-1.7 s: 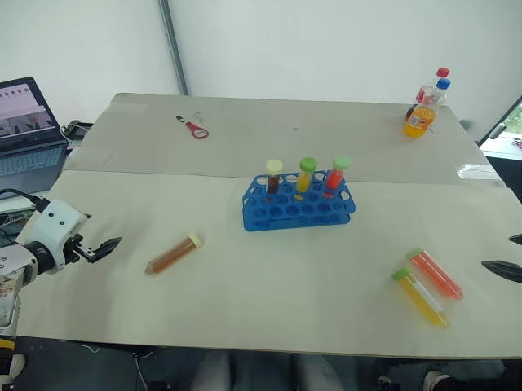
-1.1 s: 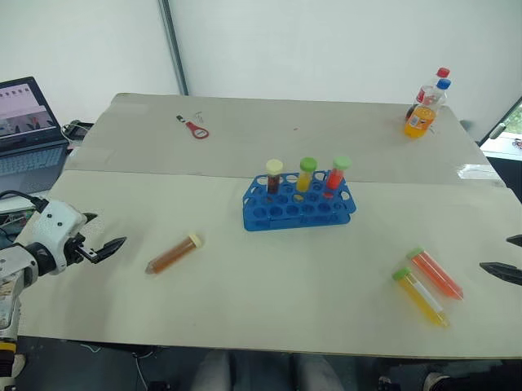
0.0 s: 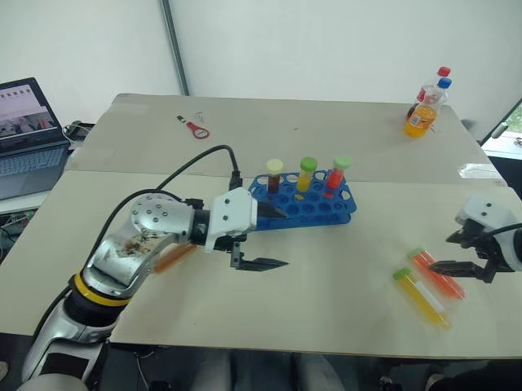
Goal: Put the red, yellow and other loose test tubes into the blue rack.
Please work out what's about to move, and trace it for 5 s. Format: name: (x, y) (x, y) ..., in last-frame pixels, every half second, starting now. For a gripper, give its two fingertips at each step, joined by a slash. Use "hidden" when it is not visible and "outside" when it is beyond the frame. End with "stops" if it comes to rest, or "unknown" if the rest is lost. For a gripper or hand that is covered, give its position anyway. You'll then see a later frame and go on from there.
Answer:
red test tube with green cap: (436, 274) (441, 272) (439, 268) (397, 228) (356, 188) (344, 181) (347, 187) (353, 195) stops
yellow test tube with green cap: (422, 297) (422, 297) (422, 297) (422, 297) (422, 297) (422, 297) (422, 297) (422, 297) (423, 297) (419, 288) (373, 232)
left gripper: (289, 263)/(288, 216) (301, 269)/(302, 221) (308, 270)/(310, 223) (294, 257)/(291, 213) (279, 244)/(271, 203) (281, 239)/(270, 199) (284, 234)/(271, 195) (285, 258)/(278, 216) (294, 300)/(300, 249) (299, 303)/(307, 251) (282, 270)/(280, 225)
right gripper: (428, 267)/(445, 240) (426, 267)/(440, 247) (419, 266)/(432, 253) (381, 223)/(396, 214) (344, 181)/(360, 176) (333, 173)/(351, 169) (348, 186)/(374, 178) (386, 234)/(417, 216) (405, 290)/(428, 269) (399, 290)/(419, 274) (357, 227)/(375, 216)

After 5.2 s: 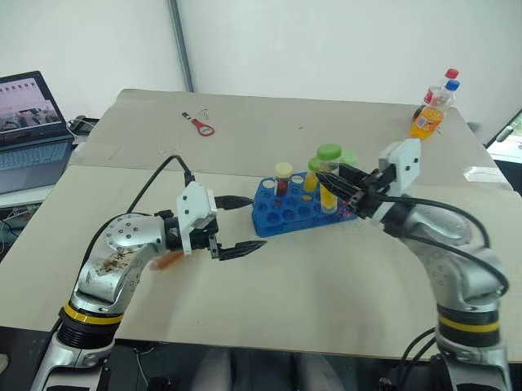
yellow test tube with green cap: (329, 179) (315, 183) (318, 183) (320, 185) (318, 191) (322, 200) (324, 200) (325, 200) (325, 200) (331, 200) (331, 200)
brown test tube with cream cap: (174, 254) (174, 254) (174, 254) (174, 254) (174, 254) (174, 254) (176, 252) (175, 251) (180, 246) (221, 201) (297, 184)
left gripper: (267, 241)/(254, 201) (267, 234)/(251, 196) (267, 235)/(251, 198) (271, 234)/(254, 196) (273, 233)/(257, 195) (259, 233)/(242, 196) (204, 254)/(195, 222) (191, 260)/(185, 232) (194, 251)/(191, 235) (237, 203)/(232, 187) (313, 180)/(301, 165)
right gripper: (316, 173)/(337, 164) (304, 177)/(324, 172) (308, 176)/(327, 172) (310, 179)/(329, 176) (309, 185)/(328, 182) (318, 211)/(345, 195) (300, 253)/(315, 222) (296, 274)/(307, 238) (301, 282)/(312, 245) (317, 275)/(331, 239) (336, 265)/(359, 236)

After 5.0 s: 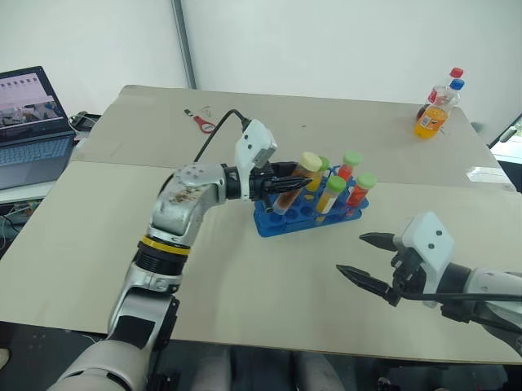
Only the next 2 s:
brown test tube with cream cap: (296, 183) (302, 190) (306, 193) (299, 201) (295, 204)
left gripper: (312, 180)/(300, 165) (318, 186)/(306, 172) (321, 188)/(309, 174) (315, 201)/(298, 181) (313, 210)/(291, 182)
right gripper: (336, 265)/(359, 236) (337, 265)/(362, 239) (333, 251)/(362, 225) (336, 237)/(367, 212) (339, 232)/(370, 208)

